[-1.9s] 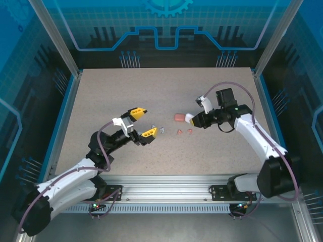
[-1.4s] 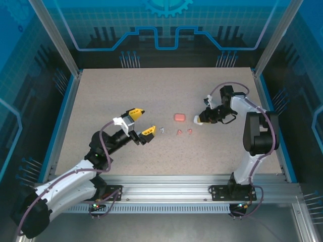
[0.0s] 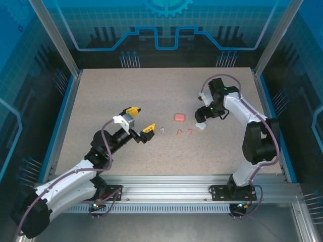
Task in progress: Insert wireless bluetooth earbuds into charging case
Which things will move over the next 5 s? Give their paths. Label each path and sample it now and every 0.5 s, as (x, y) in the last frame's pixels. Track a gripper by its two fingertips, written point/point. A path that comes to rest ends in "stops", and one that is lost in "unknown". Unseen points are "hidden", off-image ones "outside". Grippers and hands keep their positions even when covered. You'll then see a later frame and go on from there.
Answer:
pink charging case: (180, 117) (180, 117) (180, 117) hidden hidden hidden hidden (186, 110) (186, 112) (181, 112) (178, 112)
robot's left gripper: (140, 109)/(154, 123) (137, 110)/(152, 124) (137, 110)/(152, 124) (137, 111)/(152, 125) (138, 112)/(153, 125) (138, 112)/(153, 125) (128, 107)/(144, 115) (136, 106)/(147, 110) (161, 108)/(168, 113) (174, 111)/(180, 115) (179, 113)/(182, 115)
robot's right gripper: (198, 120)/(211, 116) (185, 119)/(196, 108) (179, 123)/(186, 111) (177, 125)/(182, 115) (179, 123)/(182, 116) (179, 123)/(182, 117) (179, 119)/(182, 113) (187, 115)/(191, 108) (185, 117)/(189, 109) (181, 118)/(185, 110) (179, 119)/(183, 110)

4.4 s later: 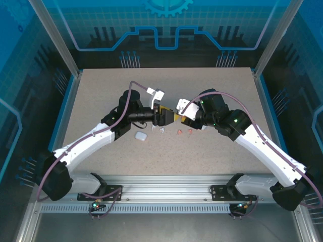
pink charging case: (182, 112) (178, 112) (177, 112) (175, 111) (171, 113) (169, 115) (169, 115) (169, 115) (167, 115) (161, 118) (158, 118)
robot's left gripper: (173, 111)/(179, 116) (179, 112)/(183, 115) (179, 113)/(181, 114) (173, 111)/(175, 113) (168, 113)/(169, 117) (168, 115)/(169, 118) (168, 115)/(169, 119) (167, 116)/(169, 120) (166, 117)/(167, 121) (158, 119)/(160, 123) (155, 120)/(157, 124)
robot's right gripper: (182, 118)/(186, 109) (179, 119)/(183, 110) (179, 119)/(184, 109) (181, 122)/(191, 104) (181, 129)/(190, 108) (175, 124)/(181, 101) (172, 118)/(177, 97) (171, 112)/(177, 93) (173, 114)/(180, 91) (184, 102)/(199, 91) (189, 116)/(201, 115)

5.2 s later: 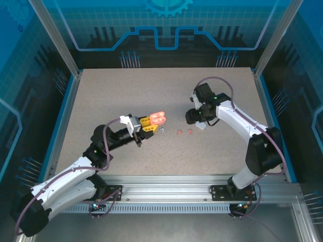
pink earbud: (190, 132) (190, 132) (190, 132) (190, 132) (190, 132) (190, 132) (190, 132) hidden hidden (169, 109) (166, 116)
robot's right gripper: (189, 121)/(200, 119) (186, 129)/(195, 127) (187, 132)/(193, 130) (187, 133)/(193, 131) (187, 133)/(192, 131) (188, 133)/(191, 132) (188, 132)/(191, 131) (191, 118)/(193, 117) (185, 106)/(188, 104) (170, 109)/(171, 106) (167, 113)/(168, 110)

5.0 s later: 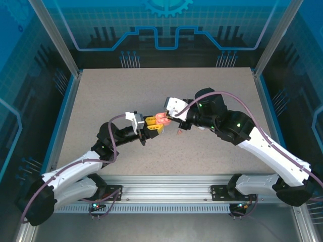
robot's right gripper: (167, 113)/(168, 110) (166, 118)/(167, 115) (166, 119)/(167, 115) (163, 121)/(165, 114) (161, 124)/(166, 107) (177, 102)/(194, 88) (185, 114)/(199, 110) (179, 131)/(187, 130) (178, 131)/(184, 129) (177, 133)/(183, 131) (177, 134)/(181, 133)

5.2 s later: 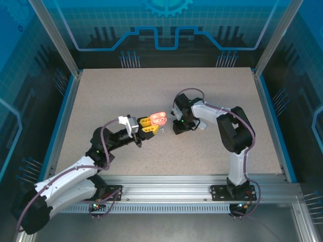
robot's right gripper: (177, 134)/(180, 133) (177, 131)/(180, 130) (181, 118)/(185, 116) (184, 108)/(187, 105) (169, 116)/(171, 112) (161, 118)/(163, 114) (159, 118)/(161, 114) (159, 120)/(161, 115) (159, 120)/(161, 115) (158, 123)/(161, 113) (172, 114)/(186, 94)

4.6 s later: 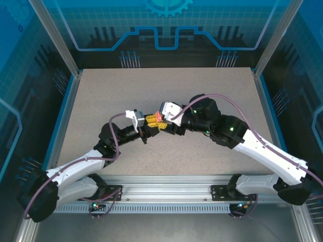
pink charging case: (163, 117) (163, 116) (165, 114) (167, 112) (167, 113) (167, 114) (165, 116) (165, 117) (165, 117) (169, 117) (176, 128)
robot's left gripper: (162, 118)/(163, 121) (161, 117)/(163, 121) (162, 117)/(164, 120) (165, 114)/(167, 118) (165, 114)/(167, 118) (165, 114)/(167, 118) (163, 114)/(164, 118) (163, 116)/(164, 120) (163, 116)/(164, 120) (160, 111)/(165, 122) (142, 106)/(156, 124)
robot's right gripper: (159, 124)/(163, 112) (177, 111)/(191, 94) (171, 116)/(179, 107) (168, 118)/(171, 112) (168, 119)/(171, 111) (170, 119)/(175, 108) (180, 127)/(183, 109) (171, 127)/(171, 114) (168, 124)/(168, 117) (170, 121)/(170, 117) (179, 129)/(180, 127)

